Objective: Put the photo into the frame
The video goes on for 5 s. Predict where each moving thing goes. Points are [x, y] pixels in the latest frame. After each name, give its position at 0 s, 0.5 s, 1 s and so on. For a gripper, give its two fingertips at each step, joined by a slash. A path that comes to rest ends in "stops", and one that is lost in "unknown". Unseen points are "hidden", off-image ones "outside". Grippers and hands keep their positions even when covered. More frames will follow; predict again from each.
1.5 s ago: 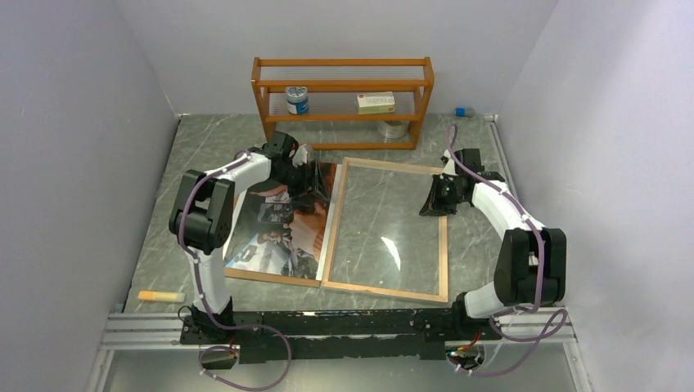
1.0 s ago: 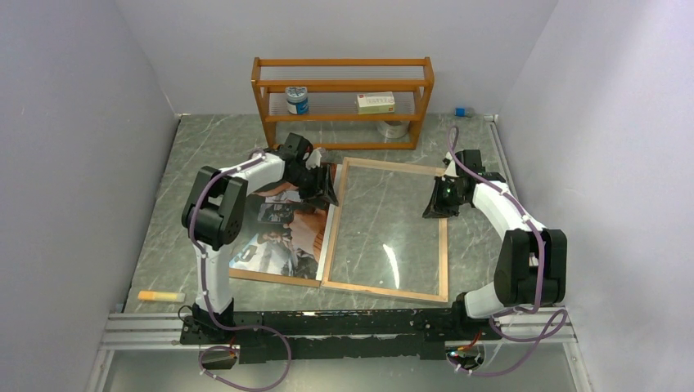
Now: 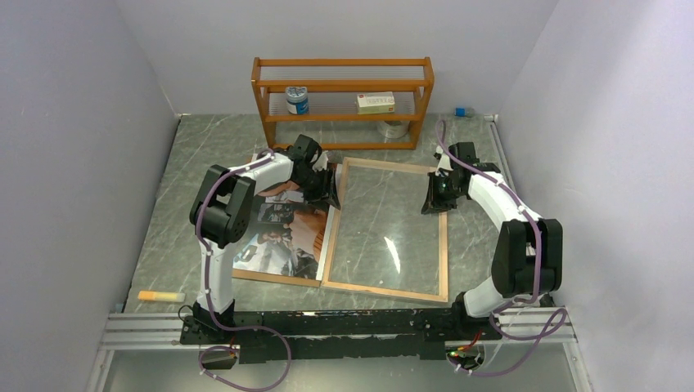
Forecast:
robot's left gripper: [328, 211]/[340, 208] [328, 211]/[339, 209] [328, 211]/[339, 209] [329, 211]/[339, 209] [329, 211]/[339, 209] [329, 211]/[338, 209] [329, 211]/[338, 209] [327, 208]/[336, 206] [325, 203]/[336, 200] [321, 198]/[330, 196] [321, 198]/[333, 196]
robot's right gripper: [424, 212]/[424, 212] [427, 214]/[427, 214] [426, 215]/[427, 215] [427, 218]/[427, 218] [428, 219]/[428, 219] [420, 219]/[428, 220] [410, 218]/[417, 222] [419, 225]/[419, 226] [415, 227]/[416, 228] [407, 228]/[410, 231] [408, 230]/[408, 230]

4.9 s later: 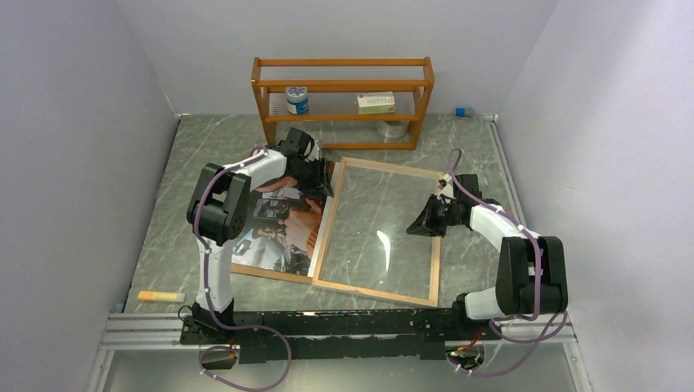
clear plastic sheet: [380, 225] [378, 212] [377, 199] [364, 208] [370, 223] [375, 226] [376, 225] stops
robot's left gripper: [321, 198]/[333, 196] [316, 196]/[335, 193] [308, 190]/[327, 187] [266, 194]/[286, 184] [292, 203]/[310, 194] [316, 206]/[333, 200] [317, 206]/[333, 201] [319, 207]/[335, 202] stops
robot's right gripper: [408, 230]/[408, 231] [404, 216]/[404, 216] [403, 184]/[403, 184] [379, 194]/[379, 194] [399, 236]/[399, 236] [404, 235]/[404, 235] [405, 232]/[405, 232] [404, 232]/[404, 232] [408, 233]/[409, 233] [407, 231]/[407, 231] [408, 227]/[408, 227]

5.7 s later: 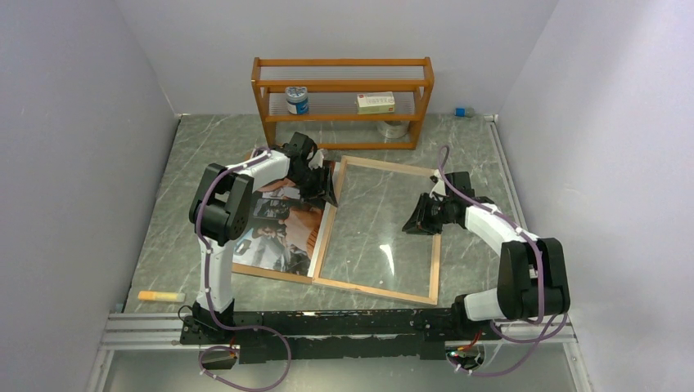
robot's right gripper: [403, 229]/[407, 230] [401, 221]/[420, 230] [411, 223]/[416, 226] [410, 223]/[410, 223] [409, 219]/[409, 219] [410, 222]/[410, 222] [405, 222]/[419, 229] [423, 221]/[445, 233] [431, 235]/[445, 243] [427, 242]/[445, 253] [425, 237]/[441, 247]

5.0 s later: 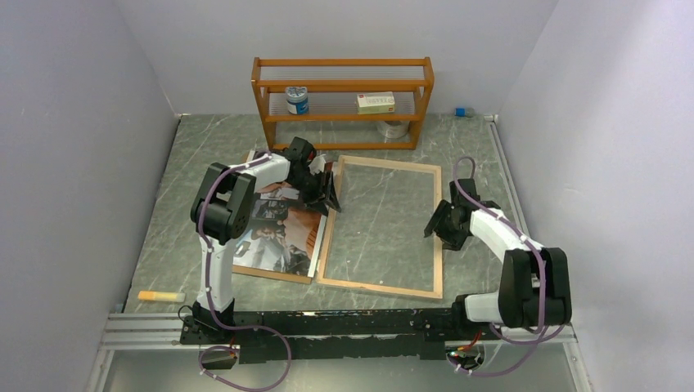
robot's left gripper: [330, 215]/[341, 211] [333, 217]/[350, 214] [309, 195]/[328, 191] [309, 208]/[328, 203] [306, 209]/[325, 203] [304, 208]/[323, 201] [304, 210]/[322, 203] [296, 209]/[315, 202] [254, 195]/[275, 185] [241, 202]/[260, 189] [241, 210]/[259, 197]
robot's right gripper: [426, 235]/[442, 245] [438, 208]/[455, 220] [428, 201]/[444, 213] [425, 234]/[443, 248] [424, 227]/[442, 241] [400, 241]/[415, 248] [375, 269]/[384, 269] [367, 253]/[378, 253] [320, 202]/[336, 204] [307, 207]/[326, 213] [308, 211]/[326, 218]

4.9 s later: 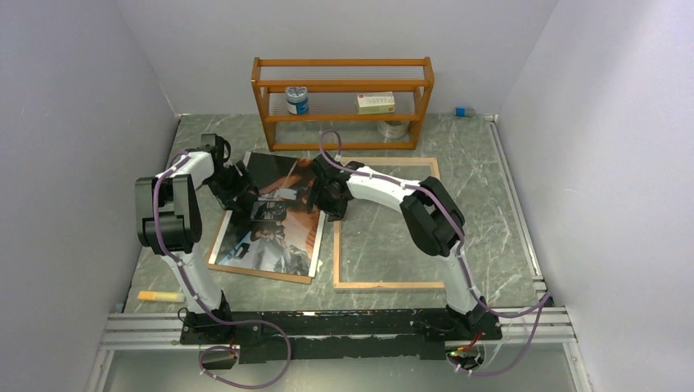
photo print with white back: [274, 212] [272, 211] [270, 210] [273, 211] [272, 209] [304, 200] [360, 185] [416, 170] [405, 208] [401, 216] [382, 222]
robot's left gripper: [241, 209]/[259, 196] [240, 212]/[258, 198] [240, 212]/[258, 199] [240, 212]/[258, 199] [243, 213]/[261, 199] [256, 192]/[275, 178] [258, 179]/[278, 166] [268, 189]/[288, 178] [269, 196]/[289, 186] stops
robot's right gripper: [311, 212]/[329, 219] [314, 214]/[321, 217] [301, 205]/[309, 210] [310, 209]/[320, 213] [307, 206]/[311, 207] [317, 202]/[317, 202] [378, 174]/[378, 174] [432, 165]/[432, 165] [394, 183]/[394, 183] [361, 203]/[361, 203] [345, 203]/[345, 203]

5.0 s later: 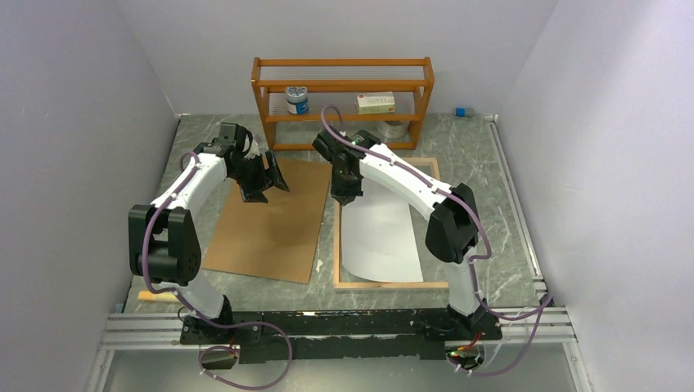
photo print with white back: [382, 222] [391, 221] [397, 220] [398, 220] [391, 221] stops
robot's left gripper: [268, 200]/[288, 190] [268, 202]/[288, 192] [268, 203]/[288, 192] [268, 203]/[289, 193] [274, 205]/[294, 195] [305, 217]/[326, 207] [293, 205]/[318, 201] [228, 187]/[250, 175] [220, 212]/[238, 195] stops
robot's right gripper: [345, 203]/[345, 203] [362, 200]/[362, 200] [366, 206]/[366, 206] [357, 214]/[368, 212] [355, 197]/[380, 197] [431, 203]/[457, 217] [414, 205]/[437, 219] [332, 198]/[348, 207] [308, 206]/[326, 216] [310, 210]/[328, 220] [304, 214]/[322, 224]

